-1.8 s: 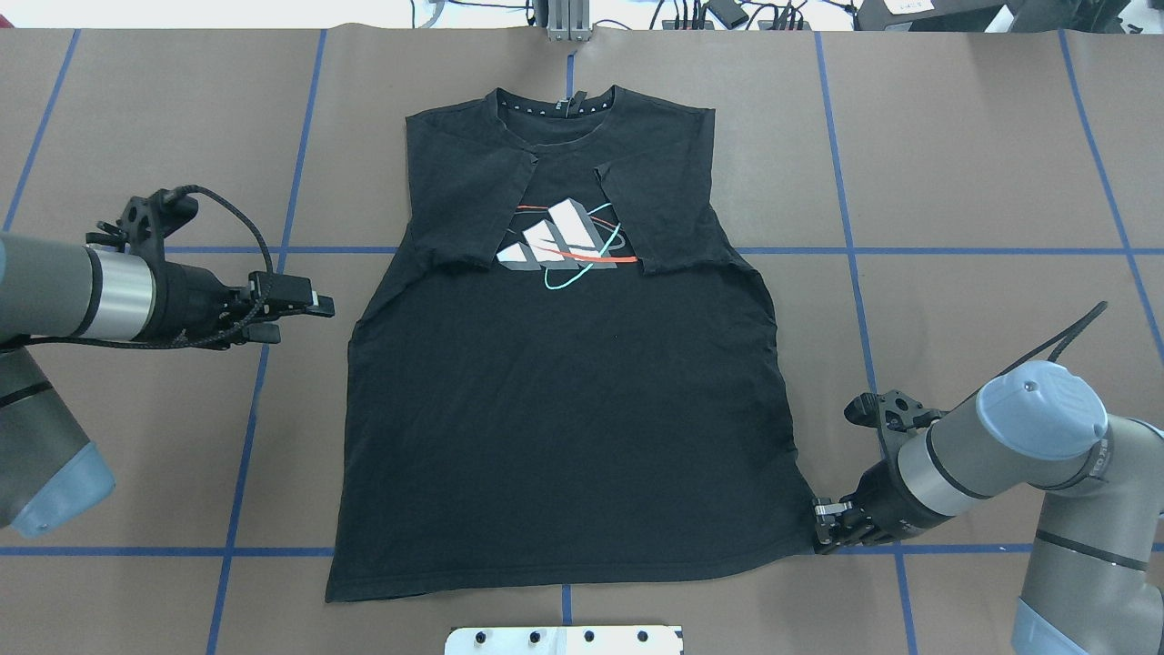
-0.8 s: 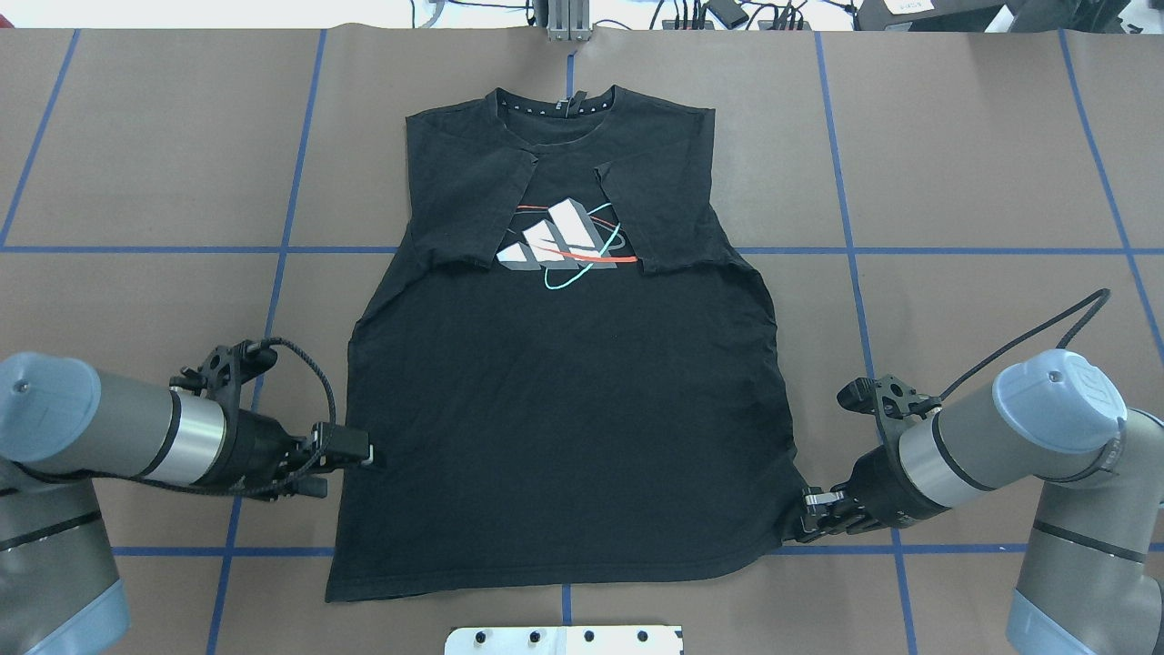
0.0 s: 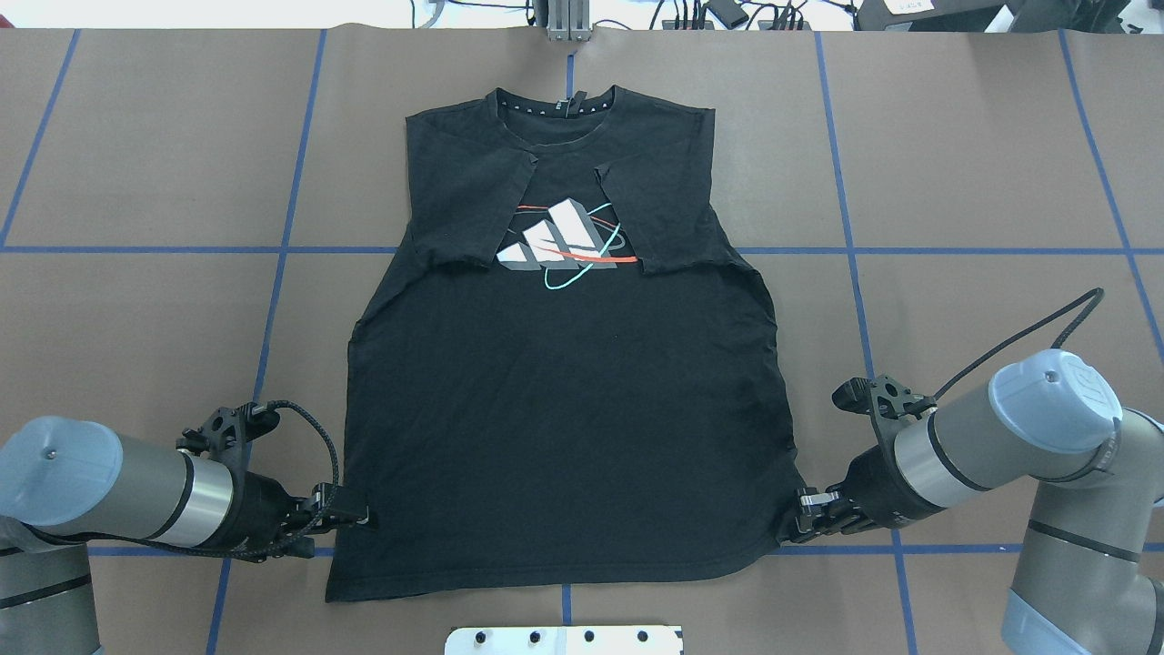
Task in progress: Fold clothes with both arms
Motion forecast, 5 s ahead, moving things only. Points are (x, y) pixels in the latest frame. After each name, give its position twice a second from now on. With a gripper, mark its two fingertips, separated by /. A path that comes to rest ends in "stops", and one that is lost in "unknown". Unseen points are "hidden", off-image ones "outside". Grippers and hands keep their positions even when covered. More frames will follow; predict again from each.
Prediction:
black printed T-shirt: (567, 360) (567, 360) (567, 360) (567, 360) (567, 360) (567, 360) (567, 360) (567, 360) (570, 368) (573, 381) (576, 395)
robot's left gripper: (317, 546)/(375, 524) (320, 565)/(381, 543) (329, 585)/(384, 565) (329, 595)/(385, 575) (326, 599)/(382, 580) (326, 600)/(382, 580) (339, 598)/(377, 584) (362, 591)/(365, 590) (371, 591)/(374, 590) (372, 599)/(375, 598) (362, 628)/(366, 627)
robot's right gripper: (791, 534)/(793, 534) (791, 535)/(792, 535) (790, 535)/(792, 535) (788, 534)/(790, 535) (788, 535)/(789, 535) (788, 534)/(789, 534) (790, 534)/(791, 534) (791, 533)/(792, 534) (794, 546)/(796, 547) (821, 597)/(823, 597) (829, 615)/(831, 615)

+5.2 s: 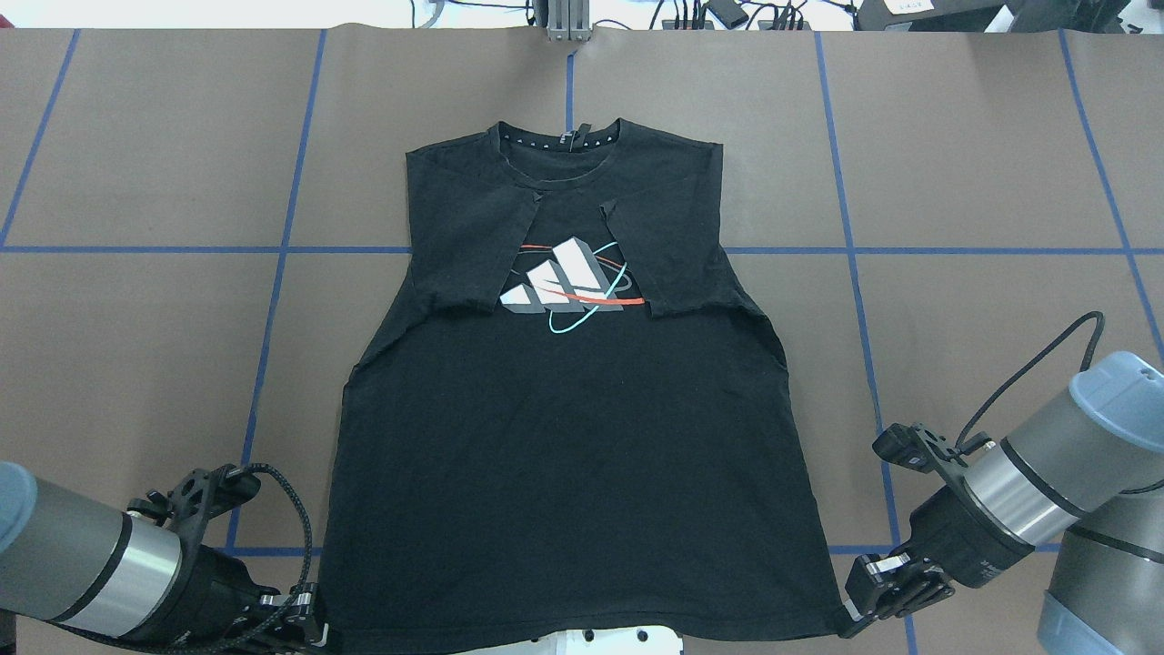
black printed T-shirt: (571, 406) (567, 413) (564, 405) (566, 370) (566, 334) (562, 321) (558, 315) (558, 310) (555, 302) (551, 291) (546, 272)
robot's left gripper: (338, 646)/(342, 645) outside (338, 595)/(342, 594) (358, 487)/(361, 485) (344, 418)/(347, 417) (323, 373)/(326, 371) (311, 349)/(314, 348) (312, 341)/(315, 339) (309, 314)/(311, 312) (295, 256)/(297, 254) (304, 194)/(306, 192)
robot's right gripper: (835, 627)/(836, 627) (835, 639)/(837, 639) (799, 571)/(800, 571) (789, 468)/(791, 469) (791, 420)/(792, 421) (798, 387)/(799, 388) (803, 362)/(805, 363) (809, 342)/(810, 343) (811, 306)/(812, 307) (814, 285)/(816, 286) (815, 259)/(816, 260)

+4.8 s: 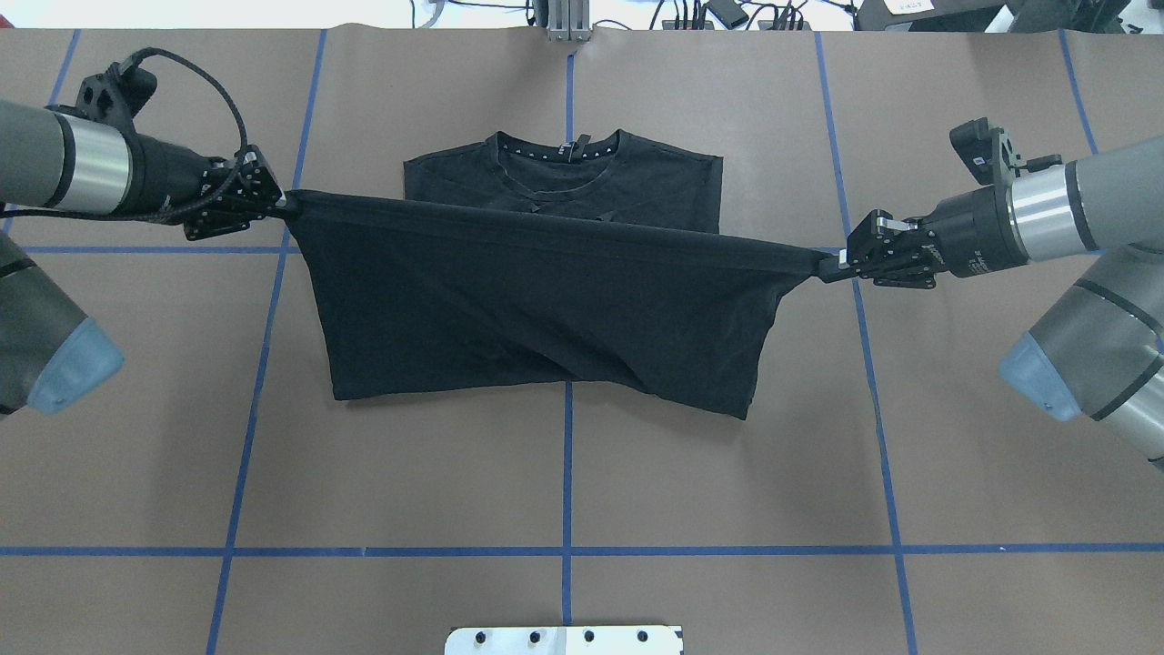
black printed T-shirt: (546, 275) (546, 267) (546, 263) (547, 261) stops
robot's left gripper: (298, 213)/(300, 211) (309, 187)/(312, 185) (317, 185)/(320, 183) (333, 177)/(335, 175) (357, 162)/(359, 160) (361, 170)/(363, 168) (351, 177)/(353, 175) (348, 169)/(350, 167) (348, 164)/(350, 162) (356, 159)/(358, 157) (348, 166)/(374, 144)
robot's right gripper: (818, 272)/(819, 273) (809, 222)/(810, 223) (799, 181)/(800, 182) (784, 167)/(785, 168) (746, 171)/(747, 172) (744, 177)/(745, 178) (759, 167)/(761, 168) (765, 151)/(766, 152) (765, 140)/(766, 141) (751, 142)/(752, 143) (735, 135)/(745, 145)

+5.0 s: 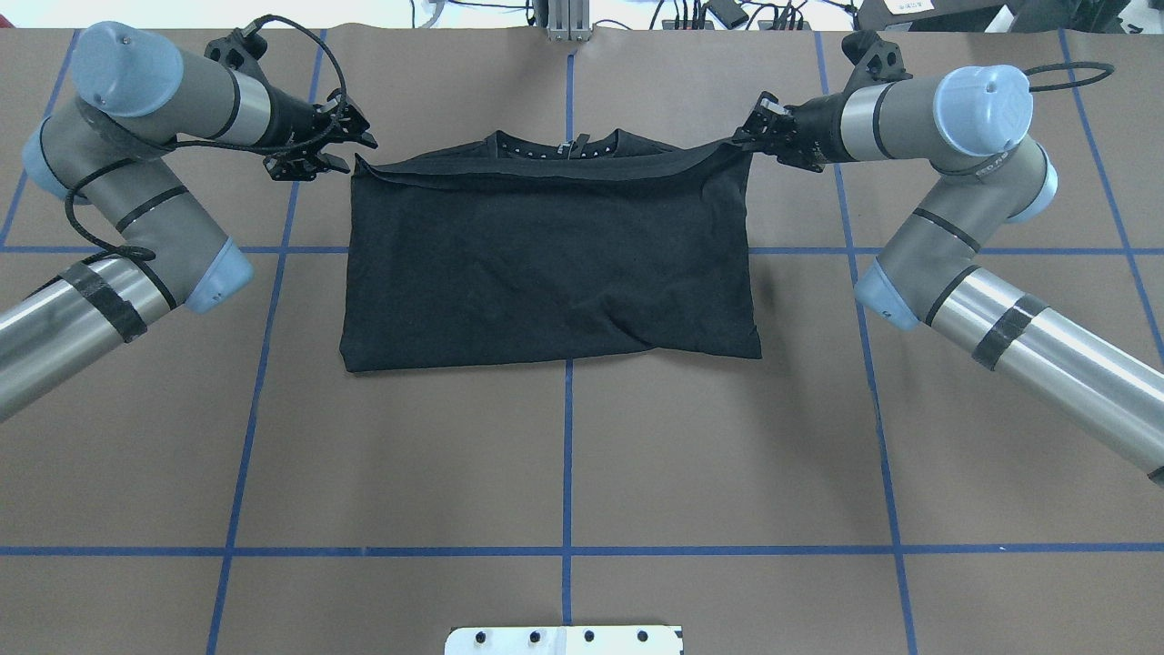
robot's left gripper: (349, 166)/(373, 145) (335, 163)/(379, 122) (337, 149)/(382, 107) stops
robot's right gripper: (737, 138)/(744, 143) (716, 119)/(752, 151) (708, 122)/(751, 160) (706, 149)/(753, 187) (702, 181)/(755, 221) (708, 273)/(762, 307) (715, 310)/(770, 342) (715, 320)/(762, 347) (730, 331)/(761, 347) (733, 332)/(760, 347) (741, 338)/(748, 342)

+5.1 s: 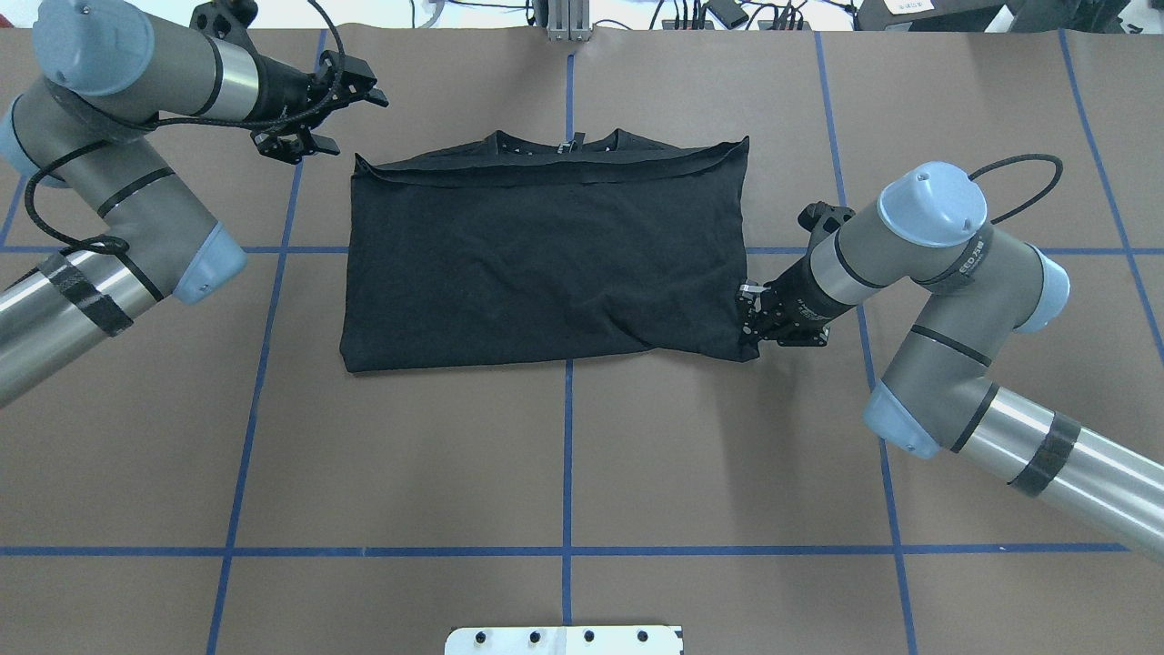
black printed T-shirt: (551, 255) (554, 268) (571, 317) (573, 356) (577, 373) (582, 388) stops
robot's left gripper: (339, 147)/(383, 103) (338, 146)/(383, 103) (338, 147)/(383, 104) (352, 160)/(397, 118) (355, 166)/(400, 125) (354, 166)/(399, 125) (354, 166)/(400, 125) (347, 169)/(393, 128) (343, 174)/(388, 132) (337, 184)/(383, 143) (341, 191)/(386, 150)
robot's right gripper: (743, 341)/(744, 341) (740, 369)/(741, 370) (717, 472)/(718, 472) (681, 556)/(683, 557) (674, 579)/(675, 580) (666, 598)/(687, 603) (651, 538)/(722, 562) (678, 431)/(747, 464) (706, 334)/(769, 373) (721, 280)/(781, 323) (733, 249)/(790, 294)

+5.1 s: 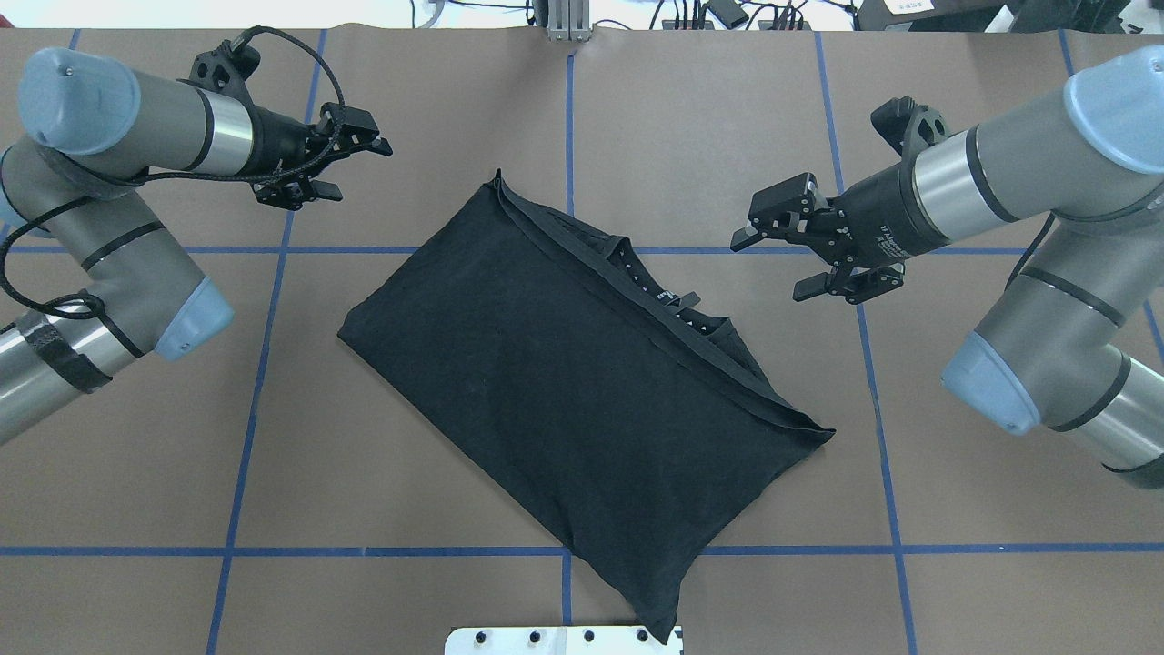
robot's left gripper: (342, 192)/(388, 152) (343, 195)/(389, 155) (353, 246)/(400, 209) (328, 305)/(376, 272) (324, 315)/(372, 283) (330, 330)/(380, 299) (335, 344)/(384, 314) (346, 351)/(388, 327) (343, 351)/(386, 327) stops
robot's right gripper: (735, 246)/(792, 292) (740, 235)/(797, 282) (745, 227)/(801, 275) stops

